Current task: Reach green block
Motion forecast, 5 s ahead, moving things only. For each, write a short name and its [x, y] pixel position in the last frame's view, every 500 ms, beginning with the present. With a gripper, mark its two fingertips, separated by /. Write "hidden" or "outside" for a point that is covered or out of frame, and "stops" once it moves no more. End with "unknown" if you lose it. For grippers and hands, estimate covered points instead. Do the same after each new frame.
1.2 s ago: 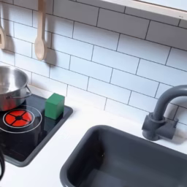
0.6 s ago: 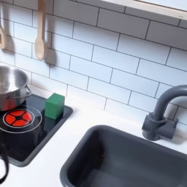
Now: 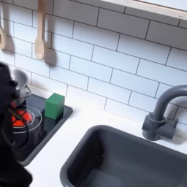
gripper: outside outside/[29, 175] outside/[34, 153] [8, 126]/[39, 134] [19, 114]/[48, 121] [28, 105]/[55, 111] [34, 99]/[59, 104] [32, 92]/[56, 98] [33, 90]/[56, 96] [35, 92]/[57, 98] [36, 94]/[58, 100]

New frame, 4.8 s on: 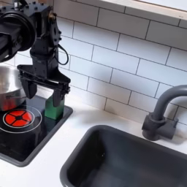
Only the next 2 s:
gripper: [36, 93]/[57, 100] [37, 98]/[58, 104] [40, 97]/[60, 103] [48, 99]/[68, 106] [48, 105]/[68, 111]

